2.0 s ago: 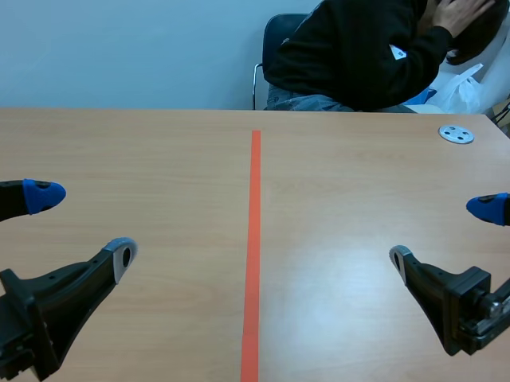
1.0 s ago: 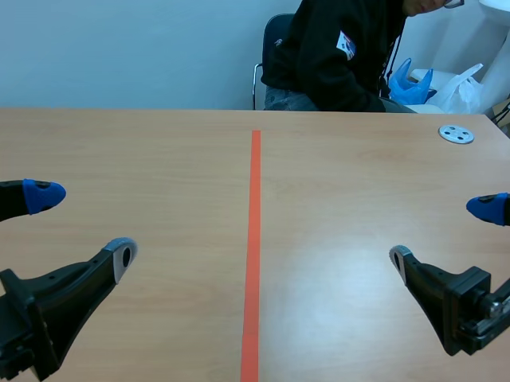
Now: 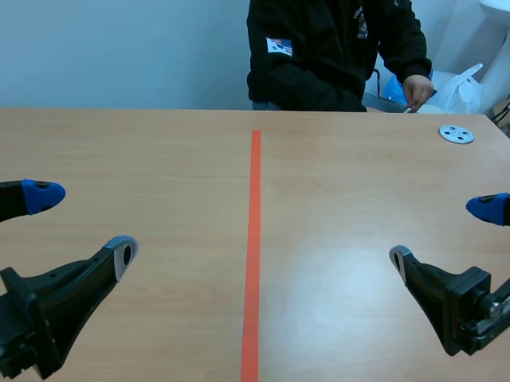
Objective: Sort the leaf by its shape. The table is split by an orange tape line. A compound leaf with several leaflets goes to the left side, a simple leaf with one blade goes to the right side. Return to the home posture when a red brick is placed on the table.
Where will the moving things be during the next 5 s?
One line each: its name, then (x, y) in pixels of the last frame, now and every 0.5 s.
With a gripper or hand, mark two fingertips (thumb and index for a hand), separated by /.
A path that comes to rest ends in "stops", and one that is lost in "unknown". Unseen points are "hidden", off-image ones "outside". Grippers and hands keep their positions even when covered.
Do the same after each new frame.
white card with maple leaf: (413, 108) (392, 101) (350, 135) (294, 197) (250, 248) (251, 256) (251, 256) (251, 256) (251, 256) (251, 256) (254, 249)
white card with three-lobed leaf: hidden hidden hidden hidden hidden hidden hidden hidden hidden (454, 57) (406, 89)
hand on the left: outside (386, 107)/(388, 112) (358, 141)/(349, 147) (312, 196)/(284, 206) (279, 240)/(227, 252) (308, 221)/(227, 233) (347, 130)/(332, 138) (368, 111)/(369, 117) (375, 111)/(376, 116) (375, 110)/(377, 116) (387, 108)/(391, 112)
hand on the right: (409, 105)/(414, 111) (401, 93)/(399, 100) (403, 95)/(404, 101) (413, 105)/(420, 108) (420, 113)/(433, 115) (421, 108)/(433, 110) (432, 86)/(439, 87) (401, 95)/(406, 97) outside (445, 46)/(452, 42) (398, 76)/(408, 80)
robot's left gripper: (63, 198)/(127, 239) (63, 198)/(127, 239) (63, 198)/(127, 239) (63, 198)/(127, 239) (63, 198)/(127, 239) (71, 214)/(133, 258) (107, 248)/(160, 293) (160, 256)/(204, 299) (216, 244)/(261, 282) (240, 244)/(274, 271) (254, 251)/(260, 255)

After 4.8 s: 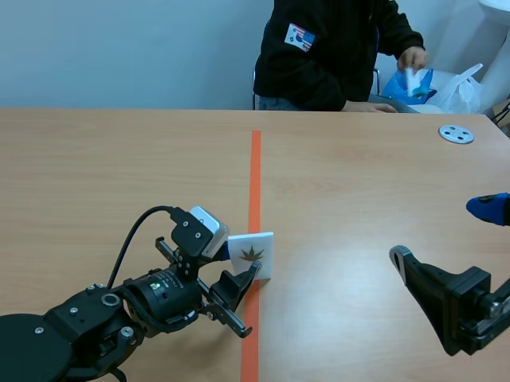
white card with maple leaf: (251, 256) (260, 238) (238, 211) (159, 186) (86, 186) (59, 195) (57, 203) (61, 205) stops
white card with three-lobed leaf: (414, 83) (393, 97) (380, 106) hidden hidden hidden hidden hidden hidden hidden (335, 128)
hand on the left: (392, 108)/(396, 112) (380, 108)/(383, 112) (372, 108)/(375, 112) outside outside outside outside outside outside outside (324, 134)/(320, 149)
hand on the right: (406, 68)/(415, 71) (385, 87)/(397, 93) (372, 99)/(386, 106) outside outside outside outside outside outside outside outside
robot's left gripper: (242, 252)/(257, 263) (260, 251)/(261, 251) (257, 208)/(257, 209) (146, 168)/(146, 168) (84, 191)/(84, 191) (54, 198)/(55, 198) (45, 203)/(67, 202) (27, 167)/(87, 172) (94, 171)/(157, 194) (114, 210)/(183, 239) (114, 210)/(182, 239)

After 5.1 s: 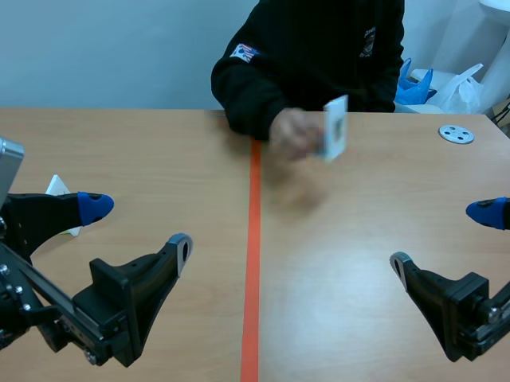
white card with three-lobed leaf: (335, 128) (289, 198) (253, 253) (253, 253) (252, 253) (252, 252) (251, 251) (249, 248) (243, 239) (209, 227) (134, 210)
hand on the left: (324, 134)/(320, 149) (307, 167)/(270, 182) (292, 194)/(230, 208) outside outside outside outside outside outside outside outside
robot's left gripper: (114, 210)/(182, 238) (113, 205)/(182, 233) (114, 207)/(183, 235) (123, 228)/(179, 263) (176, 236)/(220, 274) (220, 235)/(262, 269) (238, 226)/(274, 254) (248, 235)/(264, 247) (256, 241)/(256, 241) (232, 200)/(233, 200) (140, 204)/(140, 204)

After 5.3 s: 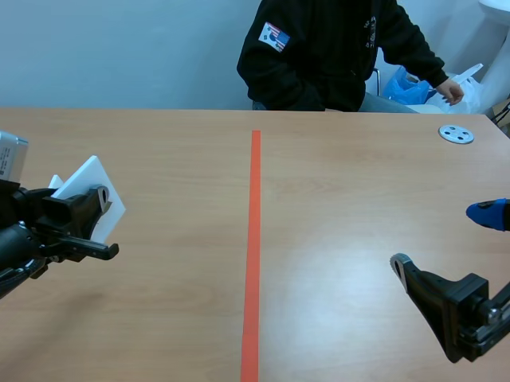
white card with three-lobed leaf: (88, 200) (71, 218) (53, 237) (54, 247) stops
tall white card with grass spike: hidden hidden hidden hidden (439, 98) hidden hidden hidden hidden hidden (248, 236)
hand on the right: (447, 100)/(454, 103) outside outside (404, 106)/(411, 107) (435, 91)/(449, 94) (389, 112)/(404, 115) outside outside outside outside outside
robot's left gripper: (99, 193)/(100, 193) (75, 212)/(76, 212) (57, 229)/(57, 229) (44, 239)/(64, 236) (19, 200)/(83, 194) (78, 196)/(140, 217) (114, 226)/(176, 261) stops

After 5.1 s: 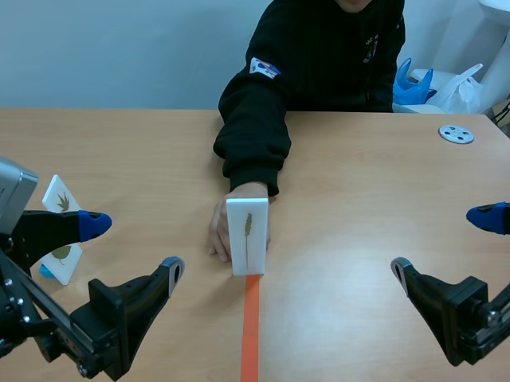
tall white card with grass spike: (248, 236) (248, 236) (248, 236) (248, 236) (248, 236) (250, 239) (255, 238) (201, 243) (106, 253) (36, 264) (35, 265)
hand on the left: (268, 243)/(232, 256) (309, 181)/(288, 191) (350, 120)/(344, 127) (359, 109)/(356, 115) (359, 110)/(357, 116) (359, 111)/(357, 116) (361, 111)/(358, 117) outside outside outside outside
robot's left gripper: (112, 227)/(176, 260) (112, 231)/(175, 264) (145, 254)/(201, 283) (207, 239)/(257, 269) (244, 224)/(291, 260) (255, 235)/(273, 248) (264, 242)/(264, 242) (228, 228)/(229, 228) (101, 233)/(101, 233) (51, 260)/(52, 260) (46, 264)/(50, 263)

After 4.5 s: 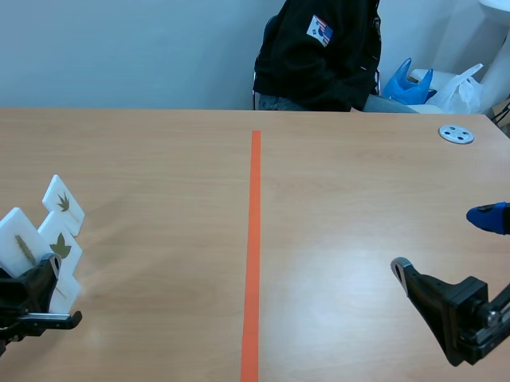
white card with compound leaf: hidden hidden hidden (377, 105) (375, 109) (405, 86) (283, 173) (251, 228) (251, 236) stops
hand on the left: outside outside outside (379, 109)/(382, 113) (376, 107)/(379, 113) (406, 92)/(412, 103) (295, 174)/(271, 184) (267, 220)/(234, 229) (294, 185)/(252, 197) outside outside
hand on the right: outside outside outside (374, 95)/(386, 107) (369, 96)/(377, 106) outside (384, 107)/(397, 113) stops
robot's left gripper: (51, 260)/(52, 260) (46, 264)/(50, 263) (2, 258)/(74, 250) (16, 171)/(91, 190) (163, 210)/(232, 249) (165, 252)/(222, 282) (148, 254)/(202, 284) (148, 254)/(202, 284) (148, 253)/(202, 284) (147, 253)/(202, 283) (110, 247)/(165, 270)
robot's right gripper: (402, 261)/(472, 217) (402, 261)/(472, 217) (402, 261)/(472, 217) (402, 261)/(472, 217) (402, 261)/(472, 217) (402, 261)/(472, 217) (402, 261)/(472, 217) (402, 261)/(472, 217) (385, 241)/(447, 194) (321, 241)/(366, 201) (245, 237)/(289, 199)

